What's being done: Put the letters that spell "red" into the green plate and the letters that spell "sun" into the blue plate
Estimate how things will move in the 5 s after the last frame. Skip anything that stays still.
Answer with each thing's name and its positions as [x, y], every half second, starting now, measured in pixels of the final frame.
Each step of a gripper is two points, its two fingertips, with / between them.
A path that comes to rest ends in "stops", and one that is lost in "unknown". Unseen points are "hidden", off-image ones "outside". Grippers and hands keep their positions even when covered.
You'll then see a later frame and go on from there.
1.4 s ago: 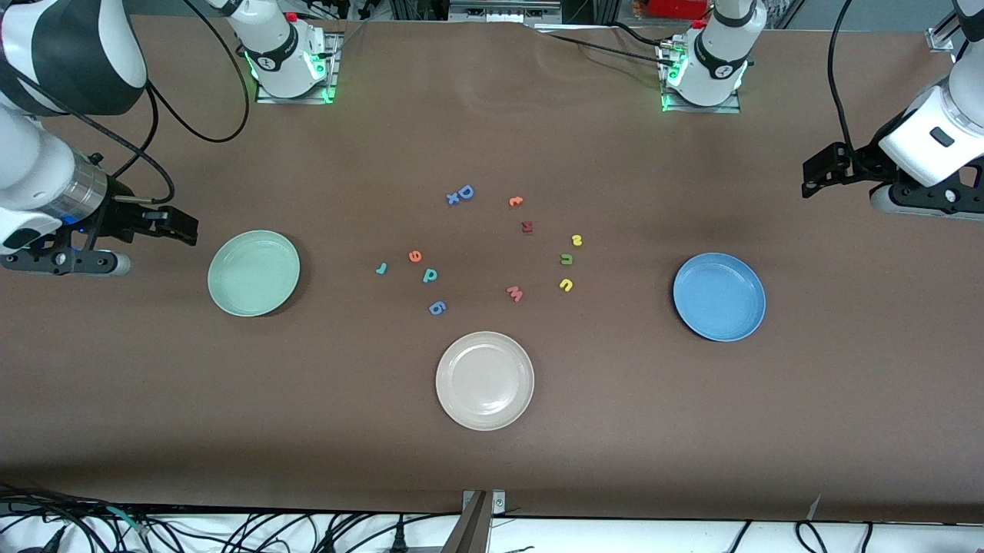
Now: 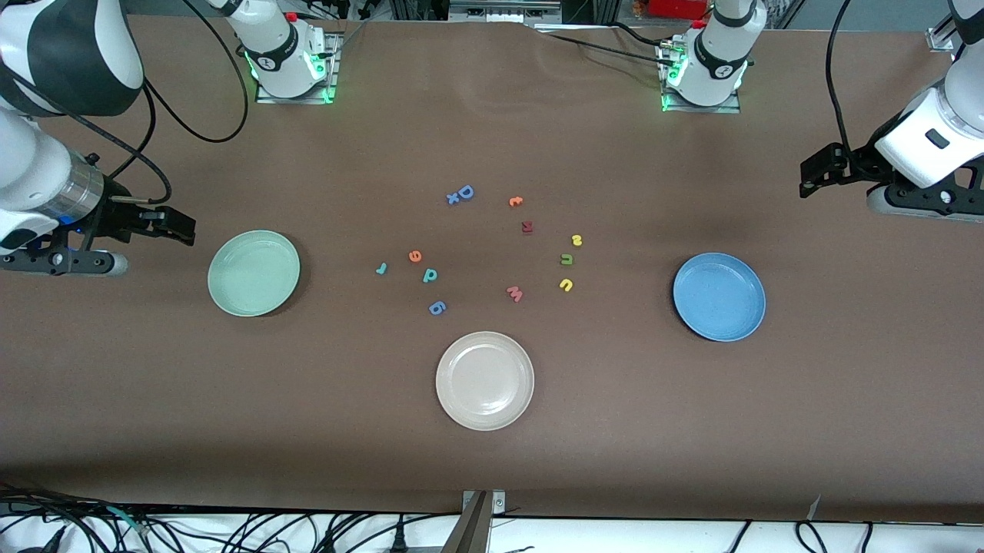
robot's left gripper: [802, 191]/[864, 198] [801, 191]/[863, 198] [801, 191]/[863, 198] [801, 191]/[863, 198] [801, 191]/[863, 198] [801, 191]/[862, 198] [801, 191]/[862, 198] [797, 190]/[858, 197] [737, 191]/[793, 203] [662, 214]/[710, 230] [588, 228]/[634, 239]

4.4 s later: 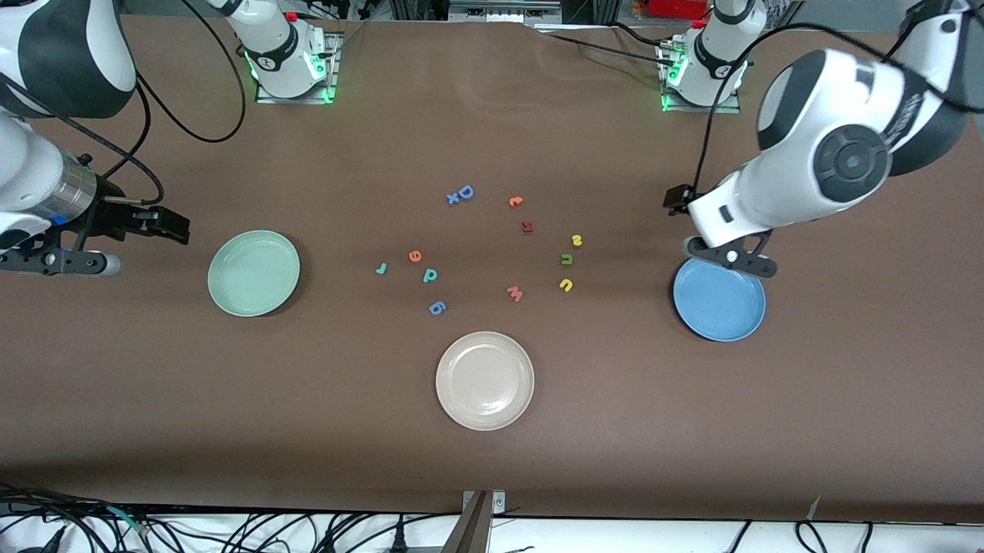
robot's left gripper: [674, 209]/[724, 225] [600, 225]/[646, 238] [565, 241]/[608, 250] [549, 253]/[587, 259] [549, 252]/[585, 258] [552, 256]/[574, 260] [558, 256]/[569, 258] [595, 249]/[607, 251] [666, 267]/[678, 271] [710, 283]/[722, 288] [698, 288]/[710, 294]
robot's right gripper: [127, 236]/[185, 239] [127, 236]/[185, 239] [134, 234]/[190, 237] [148, 233]/[202, 236] [223, 234]/[273, 245] [304, 253]/[344, 269] [348, 259]/[382, 276] [365, 261]/[396, 278] [375, 268]/[390, 276] stops

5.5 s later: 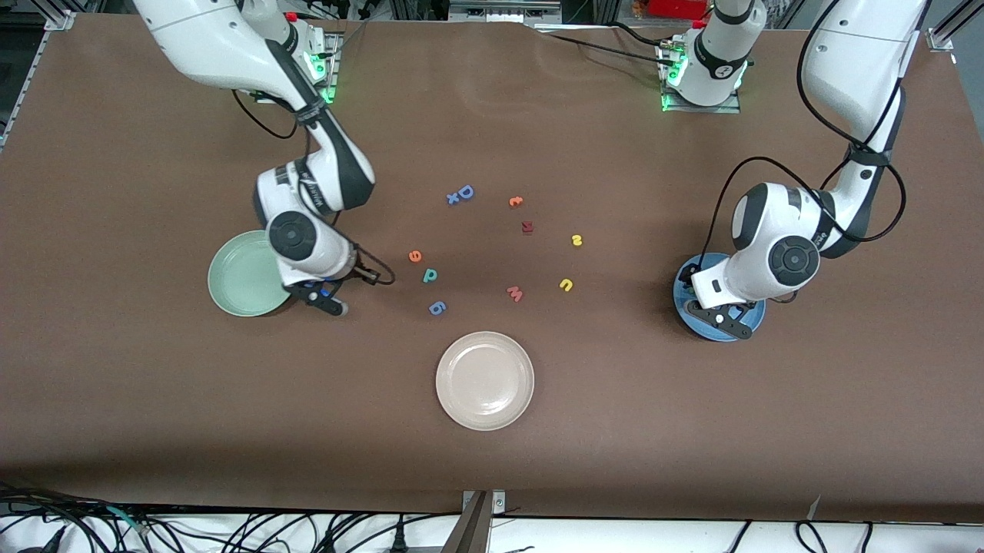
robot's left gripper: [687, 284]/[719, 300] [651, 279]/[690, 299] [598, 272]/[638, 287] [568, 277]/[608, 288] [556, 271]/[595, 283] [552, 278]/[587, 289] [561, 284]/[574, 289] [571, 283]/[582, 286] [643, 285]/[654, 290] [698, 279]/[708, 285] [722, 275]/[731, 282]
robot's right gripper: [356, 270]/[363, 273] [257, 279]/[265, 281] [228, 277]/[237, 278] [242, 273]/[275, 281] [324, 255]/[356, 272] [391, 245]/[418, 267] [397, 247]/[423, 267] [401, 246]/[425, 264] [410, 250]/[425, 262] [413, 252]/[422, 259] [370, 256]/[380, 263]

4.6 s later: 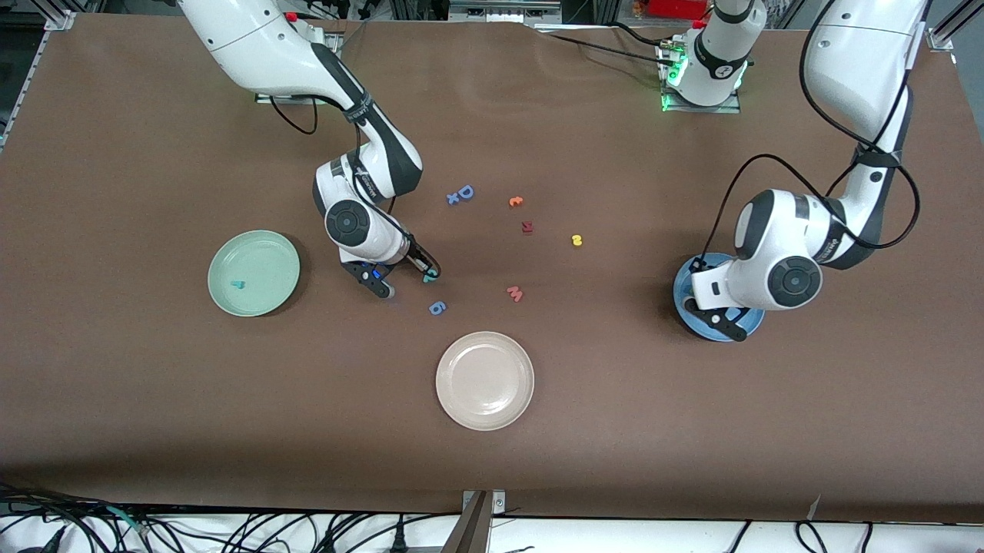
robot's left gripper: [702, 278]/[712, 284] [724, 275]/[734, 282] [715, 267]/[745, 292] [652, 248]/[689, 272] [586, 238]/[627, 245] [555, 242]/[591, 244] [559, 236]/[589, 237] [570, 237]/[579, 238] [591, 245]/[601, 246] [653, 257]/[663, 260] [710, 285]/[719, 290]
robot's right gripper: [413, 252]/[422, 259] [360, 257]/[371, 263] [272, 268]/[284, 272] [251, 269]/[270, 274] [283, 263]/[318, 278] [362, 258]/[392, 281] [405, 262]/[433, 286] [414, 265]/[440, 287] [422, 270]/[439, 284] [427, 274]/[436, 282] [411, 273]/[420, 280]

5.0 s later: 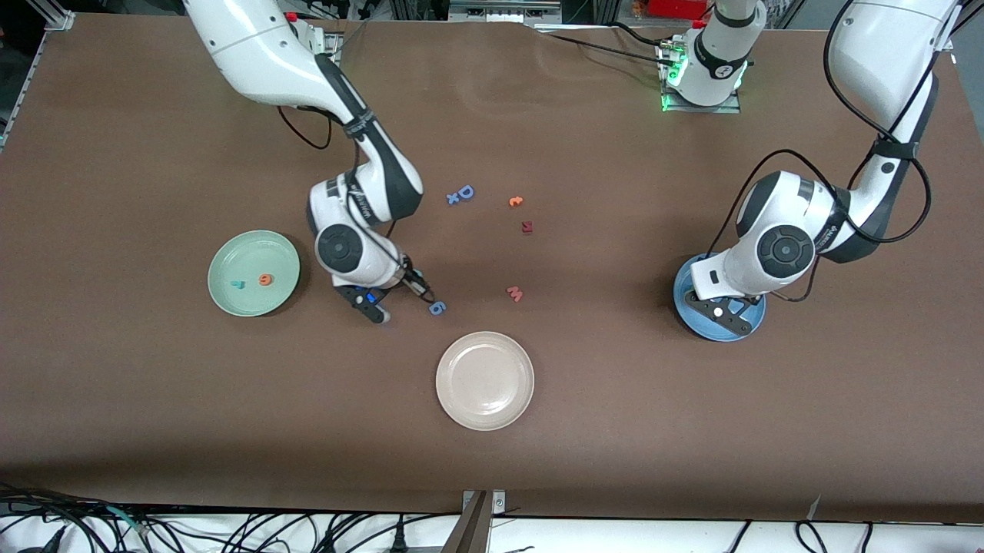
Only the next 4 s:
robot's left gripper: [710, 285]/[719, 290] [723, 310]/[731, 316] [713, 306]/[733, 324] [704, 290]/[737, 321] [719, 250]/[760, 280] [734, 195]/[790, 219] [803, 201]/[867, 215] [808, 204]/[871, 215] [808, 183]/[873, 191]
robot's right gripper: [411, 273]/[420, 280] [307, 267]/[319, 273] [237, 259]/[249, 262] [234, 258]/[258, 265] [196, 264]/[237, 274] [160, 250]/[204, 259] [117, 228]/[167, 236] [126, 229]/[180, 235] [128, 232]/[182, 236]

